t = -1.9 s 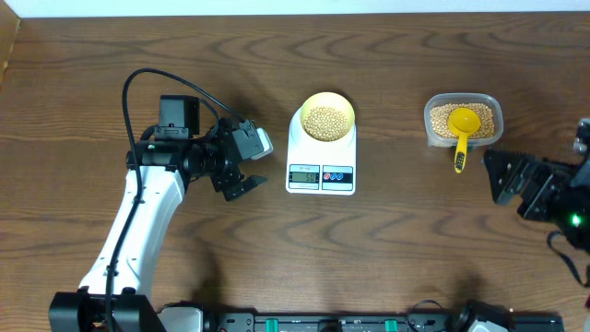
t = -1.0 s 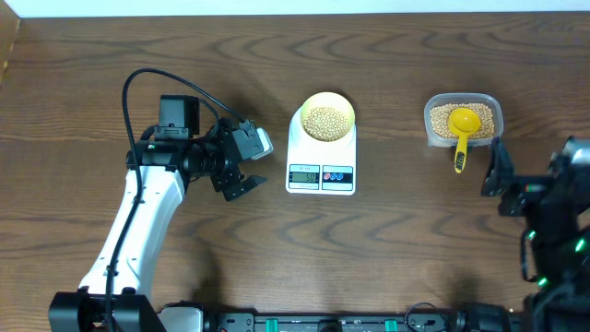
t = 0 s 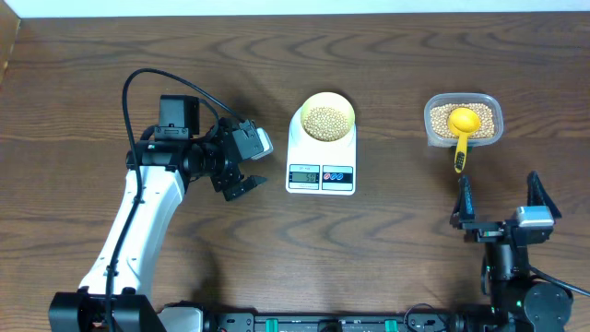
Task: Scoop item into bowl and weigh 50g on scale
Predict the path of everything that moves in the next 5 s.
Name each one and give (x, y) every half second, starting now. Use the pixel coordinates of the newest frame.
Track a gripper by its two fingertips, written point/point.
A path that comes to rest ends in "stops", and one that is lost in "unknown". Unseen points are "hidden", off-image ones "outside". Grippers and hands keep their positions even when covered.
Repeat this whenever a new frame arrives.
robot's left gripper: (248, 137)/(263, 179) (248, 137)/(263, 179) (248, 137)/(263, 179) (248, 137)/(263, 179) (248, 137)/(263, 179) (232, 119)/(258, 155) (182, 127)/(230, 142) (179, 165)/(227, 174) (180, 182)/(227, 189) (176, 185)/(224, 190) (171, 187)/(220, 187)
robot's right gripper: (464, 175)/(528, 173) (452, 175)/(510, 172) (442, 186)/(495, 183) stops

